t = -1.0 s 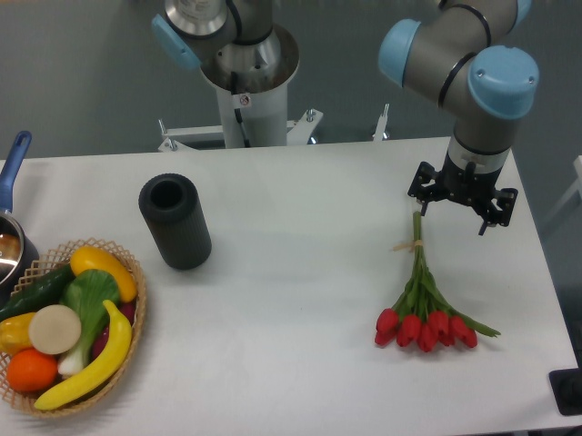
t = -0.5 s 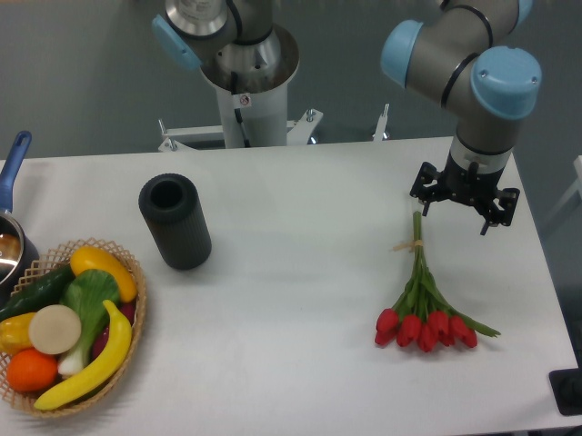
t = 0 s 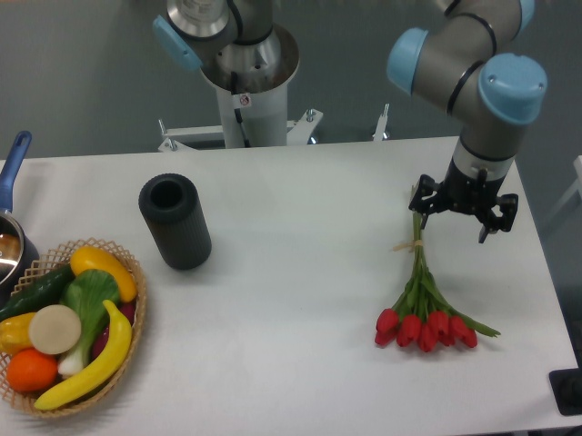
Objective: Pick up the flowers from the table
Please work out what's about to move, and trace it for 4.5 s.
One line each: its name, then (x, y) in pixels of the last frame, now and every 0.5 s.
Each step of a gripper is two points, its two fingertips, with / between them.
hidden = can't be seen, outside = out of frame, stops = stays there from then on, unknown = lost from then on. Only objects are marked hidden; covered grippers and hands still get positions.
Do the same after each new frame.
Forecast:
red tulip bouquet: (426, 304) (426, 304) (426, 304) (426, 304) (426, 304) (425, 304) (428, 303) (431, 302) (444, 299) (463, 295)
gripper: (479, 236)/(425, 224) (463, 255)/(413, 245) (449, 259)/(403, 249) (446, 264)/(402, 253) (443, 268)/(401, 258) (434, 268)/(404, 261) (428, 267)/(407, 262) (425, 264)/(417, 263) (457, 264)/(450, 263) (473, 252)/(470, 251)

